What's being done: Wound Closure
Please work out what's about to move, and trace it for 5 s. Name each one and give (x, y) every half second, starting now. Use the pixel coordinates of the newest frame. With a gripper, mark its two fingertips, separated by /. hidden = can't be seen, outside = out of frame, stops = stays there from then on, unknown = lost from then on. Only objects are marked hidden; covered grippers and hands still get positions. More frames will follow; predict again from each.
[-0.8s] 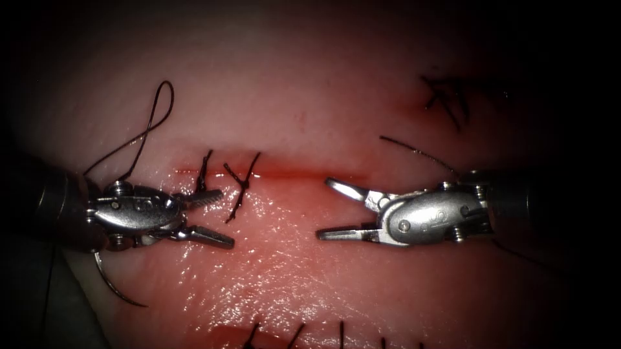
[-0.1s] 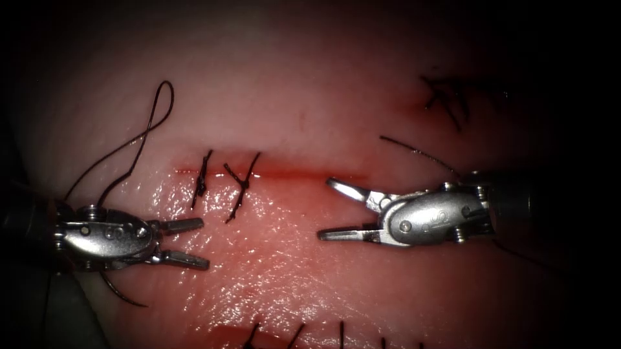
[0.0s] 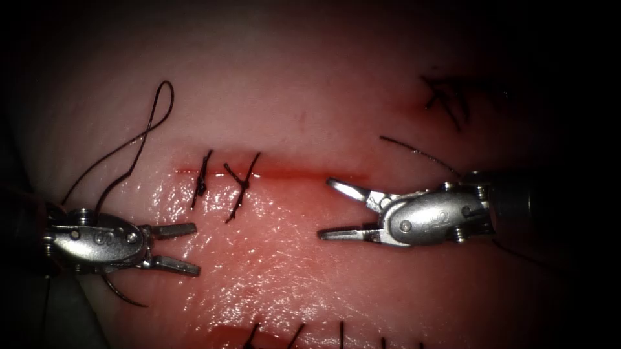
curved suture needle with black thread: (105, 238) (105, 238) (105, 238) (105, 238) (105, 238) (102, 235) (94, 223) (100, 212) (138, 203) (192, 194) (232, 196)
left gripper: (195, 228)/(200, 271) (158, 259)/(144, 340) (120, 247)/(105, 327) (123, 248)/(109, 321) (127, 248)/(116, 310) (131, 256)/(125, 292) (127, 265)/(125, 279) (133, 261)/(130, 277) (172, 259)/(168, 277) (219, 254)/(212, 272) (249, 264)/(242, 283)
right gripper: (328, 181)/(318, 235) (330, 181)/(320, 234) (330, 181)/(320, 234) (330, 181)/(321, 235) (330, 182)/(322, 236) (331, 182)/(323, 237) (334, 184)/(325, 238) (339, 179)/(330, 234) (342, 162)/(334, 216) (336, 152)/(331, 194) (318, 160)/(320, 189)

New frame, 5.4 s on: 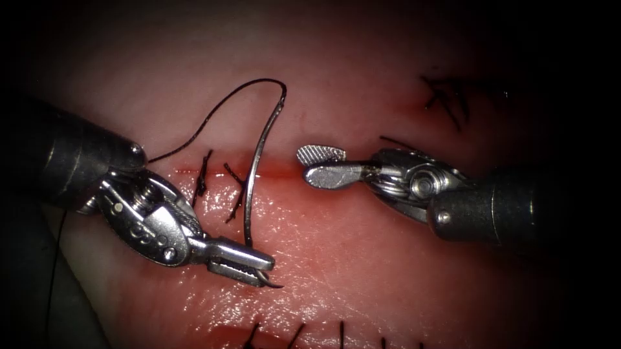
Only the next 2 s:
curved suture needle with black thread: (256, 194) (270, 196) (275, 199) (279, 202) (282, 204)
left gripper: (274, 263)/(266, 282) (287, 265)/(279, 284) (292, 268)/(284, 288) (297, 272)/(289, 292) (300, 274)/(292, 294)
right gripper: (297, 153)/(305, 175) (283, 156)/(291, 176) (272, 164)/(277, 178) (260, 171)/(263, 179) (253, 175)/(255, 180)

